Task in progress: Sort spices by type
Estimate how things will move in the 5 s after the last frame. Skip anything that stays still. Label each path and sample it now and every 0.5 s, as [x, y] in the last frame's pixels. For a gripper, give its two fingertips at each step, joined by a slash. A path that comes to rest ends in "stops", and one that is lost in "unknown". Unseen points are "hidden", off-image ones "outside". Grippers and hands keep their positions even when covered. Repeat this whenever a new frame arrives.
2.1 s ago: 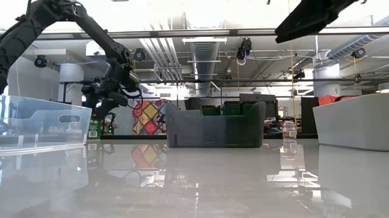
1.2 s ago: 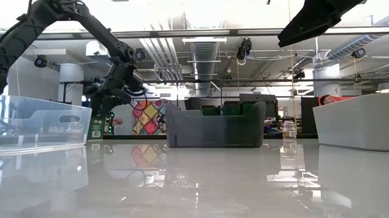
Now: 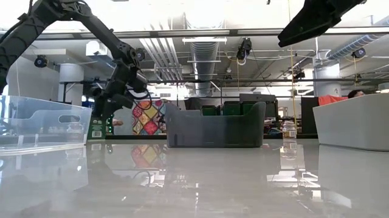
green spice tin: [97, 127] [98, 125] [104, 113] [123, 87] [145, 74] [171, 81] [192, 88] [194, 94] [196, 100] [198, 111] [201, 120]
robot's left gripper: [96, 118]/[102, 121] [92, 121]/[96, 123] [101, 108]/[105, 108] [121, 80]/[127, 80] [135, 58]/[144, 54] [169, 69]/[180, 64] [179, 85]/[191, 80] [184, 90]/[196, 86] [184, 92]/[196, 87] [184, 100]/[195, 95] [188, 111]/[201, 107]
robot's right gripper: [278, 40]/[279, 46] [278, 40]/[279, 46] [277, 38]/[277, 43] [284, 33]/[276, 37] outside/[311, 0] outside outside outside outside stops

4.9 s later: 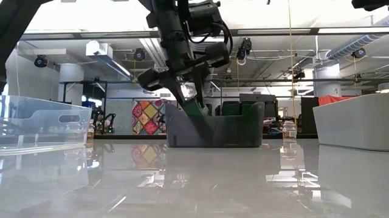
green spice tin: [201, 120] [205, 122] [208, 124] stops
robot's left gripper: [188, 111]/[200, 107] [189, 111]/[207, 104] [198, 98]/[215, 88] [152, 54]/[165, 48] [95, 82]/[108, 86] [73, 105]/[84, 108] [89, 106]/[96, 107] [79, 115]/[82, 118] [80, 121]/[84, 124] [73, 123]/[74, 127] [71, 126]/[72, 129]
robot's right gripper: outside/[361, 1] outside/[361, 0] outside/[362, 1] outside/[353, 5] outside/[318, 21] [328, 23]/[300, 34] [292, 46]/[280, 49] [277, 41]/[271, 45] [270, 48]/[266, 51] [272, 50]/[268, 53] [273, 53]/[269, 54]

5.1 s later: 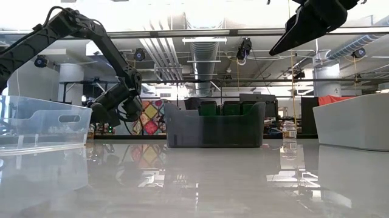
glass spice jar with orange label: [74, 132] [80, 132] [97, 131] [102, 132] [105, 132] [105, 132] [105, 132] [105, 132] [121, 113] [94, 56] [61, 66]
robot's left gripper: [72, 126]/[73, 129] [78, 126]/[78, 127] [98, 127]/[98, 129] [107, 128]/[106, 130] [105, 121]/[101, 121] [109, 123]/[101, 125] [108, 129]/[98, 130] [108, 130]/[102, 131] [122, 110]/[117, 110] [102, 55]/[93, 49] [45, 67]/[30, 61]
robot's right gripper: [273, 53]/[269, 54] [273, 53]/[269, 54] [273, 53]/[269, 54] [273, 52]/[269, 54] [277, 57]/[273, 58] [277, 57]/[273, 58] [276, 56]/[273, 58] [276, 56]/[272, 58] [269, 54]/[268, 55] [266, 46]/[264, 48] [264, 43]/[263, 47]

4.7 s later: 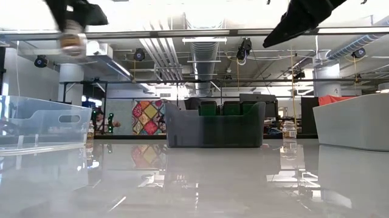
glass spice jar with orange label: [73, 40] [52, 83] [40, 120] [44, 127] stops
robot's left gripper: [77, 43]/[64, 34] [38, 89]/[21, 86] [52, 118]/[36, 118] [49, 124]/[35, 125] [50, 128]/[35, 129] [50, 128]/[34, 129] [47, 113]/[27, 111] [93, 75]/[96, 74] [99, 101]/[103, 103] [94, 113]/[98, 116] [87, 119]/[88, 123]

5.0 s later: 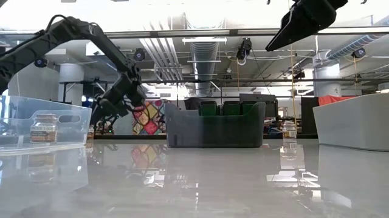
glass spice jar with orange label: [88, 131] [86, 131] [86, 131] [85, 131] [84, 131] [84, 131] [84, 131] [84, 131] [85, 131] [92, 131] [101, 131]
robot's left gripper: [87, 119]/[88, 123] [86, 120]/[85, 125] [88, 124]/[88, 127] [91, 126]/[94, 128] [88, 121]/[95, 126] [87, 121]/[96, 127] [74, 117]/[82, 123] [81, 116]/[90, 122] [82, 121]/[92, 127] [88, 122]/[98, 127] [105, 113]/[112, 115]
robot's right gripper: [269, 50]/[265, 50] [269, 50]/[266, 50] [270, 52]/[267, 52] [270, 52]/[267, 51] [270, 51]/[267, 51] [270, 52]/[267, 52] [274, 55]/[270, 55] stops

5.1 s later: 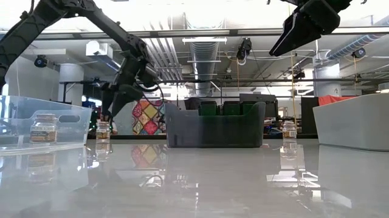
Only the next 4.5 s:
glass spice jar with orange label: [103, 131] [103, 131] [103, 131] [103, 131] [106, 107] [109, 83] [62, 79] [32, 84] [25, 103] [18, 121]
robot's left gripper: [103, 113]/[112, 116] [100, 120]/[111, 123] [98, 128]/[110, 131] [97, 128]/[107, 130] [102, 128]/[109, 129] [103, 81]/[110, 81] [53, 57]/[63, 54] [6, 85]/[18, 87] [0, 110]/[16, 112] outside/[17, 121]
robot's right gripper: [273, 55]/[269, 54] [273, 55]/[270, 55] [273, 55]/[269, 54] [273, 55]/[270, 55] [275, 57]/[271, 57] [273, 55]/[270, 55] [280, 28]/[266, 38] outside/[305, 28] [376, 13]/[327, 44] [364, 20]/[322, 45]

